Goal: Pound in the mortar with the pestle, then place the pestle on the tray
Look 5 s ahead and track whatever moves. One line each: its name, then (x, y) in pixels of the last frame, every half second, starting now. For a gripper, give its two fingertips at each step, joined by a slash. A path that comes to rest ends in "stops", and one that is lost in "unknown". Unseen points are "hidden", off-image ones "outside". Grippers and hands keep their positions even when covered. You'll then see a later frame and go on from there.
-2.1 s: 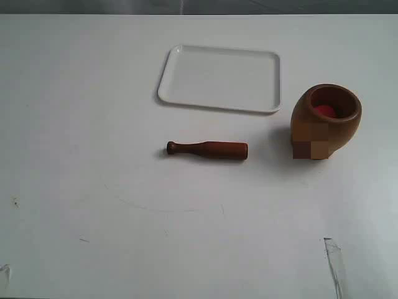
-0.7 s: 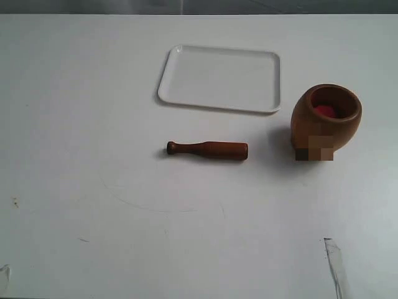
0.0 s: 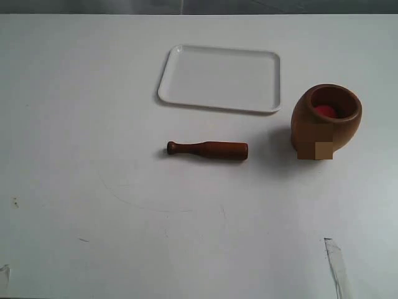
brown wooden pestle: (208, 150) (208, 150) (208, 150) (208, 150) (208, 150) (210, 121) (213, 72) (234, 31) (310, 28) (354, 34) (356, 60)
robot's right gripper: outside (222, 61)/(222, 61) (194, 130)/(194, 130) (178, 152)/(180, 130) (172, 163)/(174, 139) (184, 154)/(185, 144) (169, 124)/(172, 113) outside outside outside (370, 18)/(384, 17)

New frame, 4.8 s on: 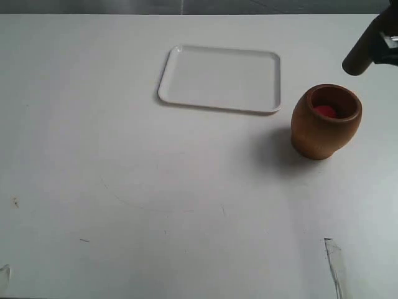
brown wooden pestle: (371, 43) (345, 75) (360, 63) (386, 37) (336, 78) hidden hidden (330, 79) (329, 80) (329, 80) (337, 70)
robot's right gripper: outside (335, 63)/(348, 62) (383, 3)/(397, 4) outside (332, 65)/(344, 63) outside outside (327, 57)/(340, 55) outside (320, 62)/(333, 59) outside

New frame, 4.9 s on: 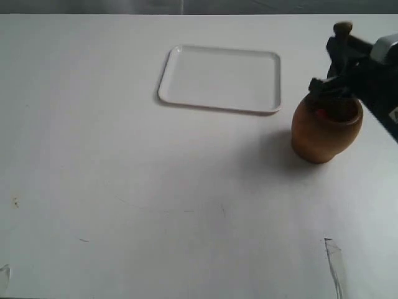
brown wooden pestle: (337, 70) hidden (254, 1) (232, 57) (228, 74) (227, 81) (225, 82) (221, 84) (216, 87) stops
robot's right gripper: (330, 42)/(344, 40) outside outside (216, 32)/(226, 29) (211, 53)/(220, 50) (211, 65)/(219, 62) (209, 64)/(225, 59) outside outside (258, 33)/(258, 33) (268, 112)/(268, 112)

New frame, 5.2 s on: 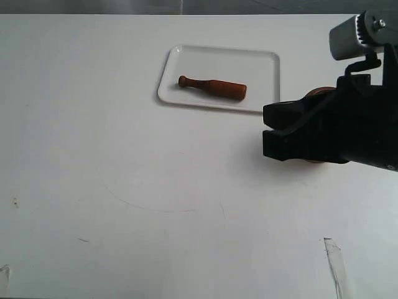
robot's right gripper: (267, 111)/(267, 111) outside outside outside outside outside stops

